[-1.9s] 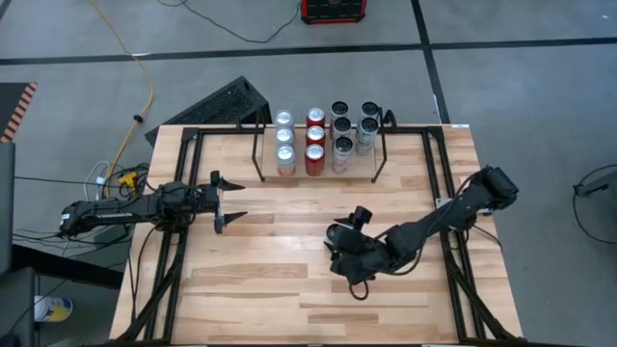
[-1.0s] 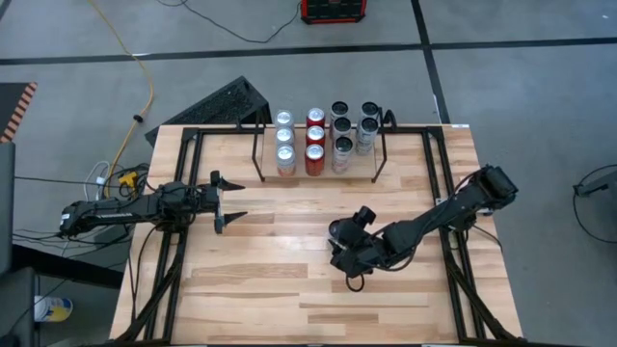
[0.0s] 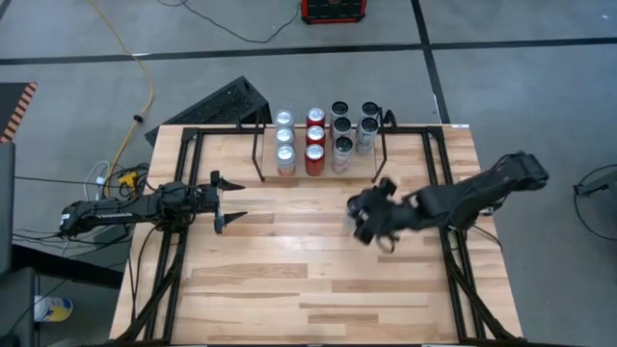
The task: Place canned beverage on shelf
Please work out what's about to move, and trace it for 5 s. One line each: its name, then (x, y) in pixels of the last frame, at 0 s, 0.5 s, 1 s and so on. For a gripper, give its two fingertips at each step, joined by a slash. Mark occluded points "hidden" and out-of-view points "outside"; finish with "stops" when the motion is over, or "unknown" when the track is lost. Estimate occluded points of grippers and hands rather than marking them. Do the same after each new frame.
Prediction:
silver can with black top: (354, 213) (357, 196) (361, 178) (364, 161) (364, 159) stops
robot's right gripper: (346, 217)/(354, 201) (355, 174)/(363, 158) (362, 161)/(370, 147) (359, 157)/(368, 144) (359, 154)/(368, 140) stops

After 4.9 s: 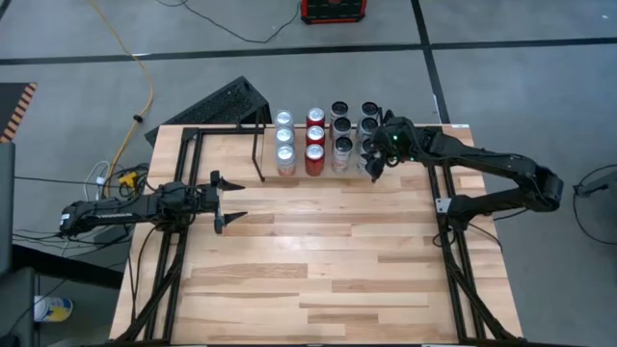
robot's right gripper: (361, 155)/(371, 140) (360, 154)/(372, 137) (354, 158)/(364, 137) (358, 236)/(356, 215) (358, 206)/(358, 203) (373, 201)/(373, 201) (381, 200)/(381, 200) stops

